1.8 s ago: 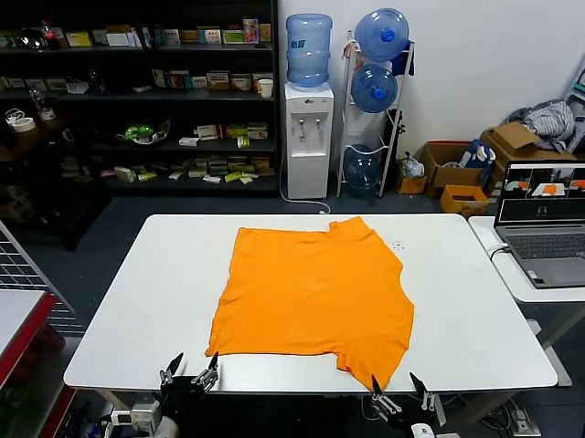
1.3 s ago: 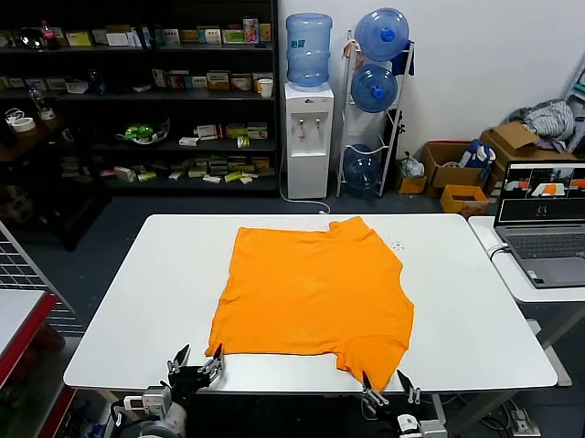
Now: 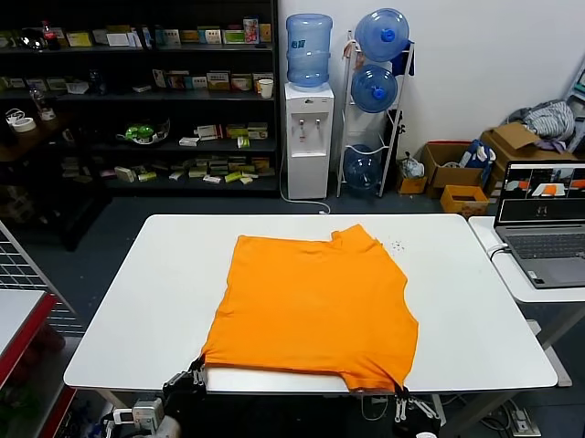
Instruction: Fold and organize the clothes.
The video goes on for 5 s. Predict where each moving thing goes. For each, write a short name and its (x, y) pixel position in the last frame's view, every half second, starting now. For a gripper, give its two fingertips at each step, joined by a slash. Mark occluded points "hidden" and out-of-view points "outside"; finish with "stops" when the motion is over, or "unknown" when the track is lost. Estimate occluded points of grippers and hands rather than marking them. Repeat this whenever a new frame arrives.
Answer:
orange T-shirt: (315, 308) (318, 300) (319, 293) (317, 289) (316, 288) (316, 288) (316, 288) (316, 289) (315, 289) (315, 297) (315, 308)
robot's left gripper: (202, 353)/(204, 352) (204, 354)/(206, 353) (208, 309)/(210, 309) (210, 296)/(212, 296) (204, 296)/(219, 294) (193, 327)/(225, 325) (194, 330)/(226, 326) (198, 327)/(224, 324) (209, 325)/(215, 324) (209, 322)/(211, 322) (205, 338)/(207, 338)
robot's right gripper: (400, 384)/(397, 384) (405, 371)/(401, 371) (402, 318)/(399, 318) (394, 297)/(391, 297) (406, 292)/(382, 293) (423, 326)/(388, 331) (423, 336)/(389, 341) (419, 335)/(397, 339) (409, 335)/(406, 335) (415, 336)/(412, 336) (424, 360)/(421, 360)

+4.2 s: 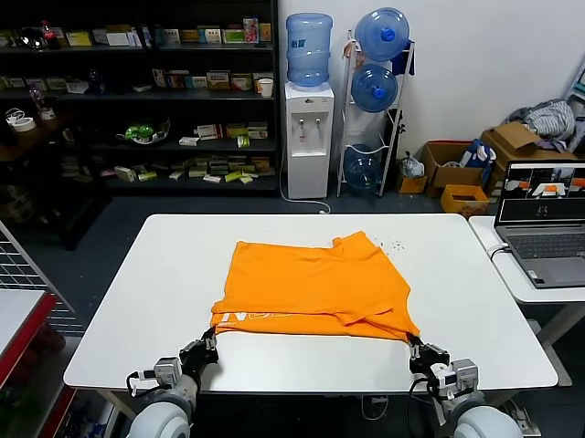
orange T-shirt: (314, 289) (315, 302) (316, 310) (316, 315) (317, 321) stops
robot's left gripper: (212, 325)/(214, 325) (203, 323)/(205, 323) (206, 350)/(208, 350) (199, 360)/(210, 359) (190, 305)/(220, 304) (202, 267)/(231, 265) (209, 264)/(237, 263) (215, 268)/(242, 268) (226, 269)/(239, 269) (232, 267)/(234, 267) (226, 264)/(227, 264)
robot's right gripper: (410, 334)/(407, 334) (419, 344)/(416, 344) (426, 370)/(423, 370) (439, 366)/(422, 369) (452, 297)/(416, 299) (420, 263)/(389, 261) (396, 260)/(368, 258) (384, 264)/(361, 263) (373, 267)/(366, 267) (371, 264)/(369, 263) (383, 266)/(380, 265)

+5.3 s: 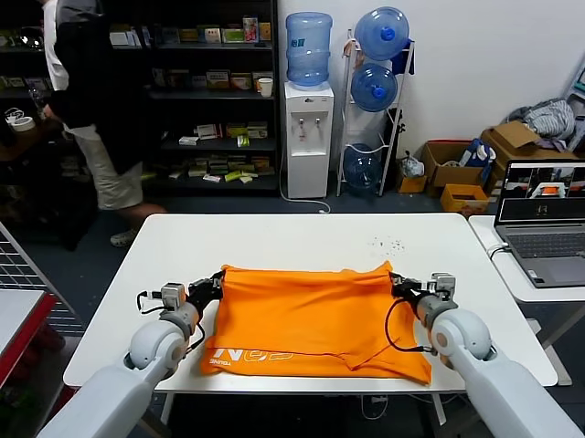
orange T-shirt: (315, 324) (316, 334) (318, 340) (318, 341) (319, 341) (319, 341) (319, 341) (319, 341) (315, 341) (288, 337) (245, 332)
robot's left gripper: (223, 268)/(225, 268) (227, 286)/(229, 286) (228, 303)/(230, 303) (225, 309)/(227, 310) (215, 315)/(225, 316) (206, 327)/(235, 329) (205, 332)/(236, 333) (215, 334)/(227, 335) (220, 335)/(222, 335) (195, 317)/(197, 317) (129, 301)/(132, 301)
robot's right gripper: (393, 275)/(390, 275) (399, 295)/(397, 295) (398, 314)/(395, 314) (399, 320)/(396, 320) (407, 318)/(394, 318) (428, 315)/(395, 317) (434, 319)/(398, 320) (434, 320)/(399, 321) (432, 319)/(397, 319) (427, 314)/(393, 315) (415, 305)/(382, 306)

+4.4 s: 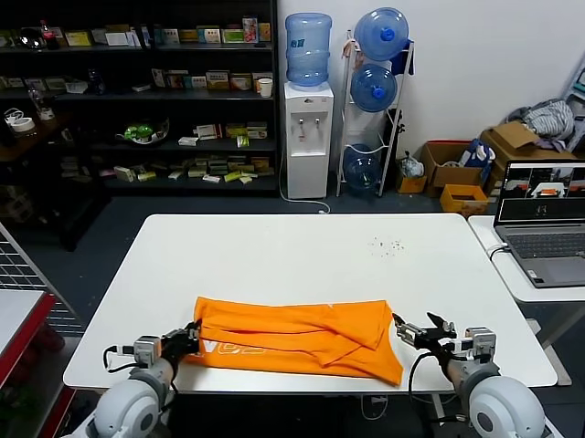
orange T-shirt: (296, 339) (254, 333) (211, 328) (215, 328) (229, 329) (235, 329) stops
robot's left gripper: (203, 321)/(206, 321) (144, 306)/(147, 306) (98, 295)/(101, 295) (184, 308)/(186, 307) (234, 306)/(236, 306) (253, 308)/(255, 308) (248, 306)/(264, 302) (190, 304)/(221, 300) (170, 313)/(199, 314) (176, 311)/(202, 314) (190, 318)/(201, 319)
robot's right gripper: (429, 316)/(395, 316) (417, 306)/(383, 307) (414, 306)/(380, 307) (422, 317)/(388, 316) (425, 322)/(390, 321) (425, 324)/(390, 323) stops

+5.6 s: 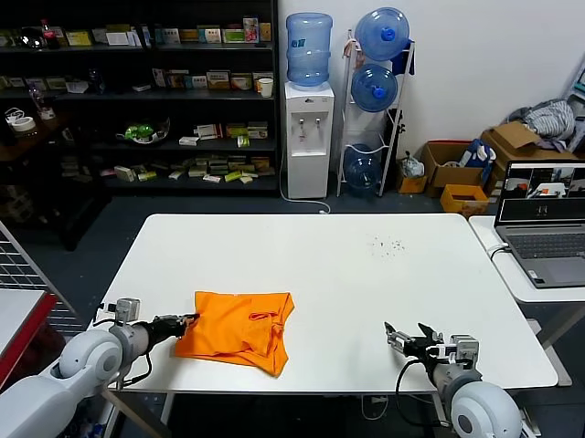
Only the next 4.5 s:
orange T-shirt: (238, 329) (211, 320) (178, 312) (145, 304) (147, 303) (211, 310) (263, 310) (297, 309) stops
robot's left gripper: (198, 316)/(200, 316) (182, 299)/(184, 299) (128, 279)/(130, 280) (94, 268)/(96, 269) (113, 271)/(116, 271) (252, 298)/(254, 297) (323, 297)/(325, 297) (342, 291)/(348, 290) (291, 278)/(315, 276) (193, 298)/(227, 299)
robot's right gripper: (420, 326)/(386, 325) (414, 321)/(381, 320) (415, 299)/(381, 302) (421, 284)/(385, 288) (424, 284)/(388, 288) (444, 299)/(406, 299) (455, 308)/(416, 306) (450, 305)/(412, 304) (445, 293)/(408, 296) (472, 296)/(434, 297)

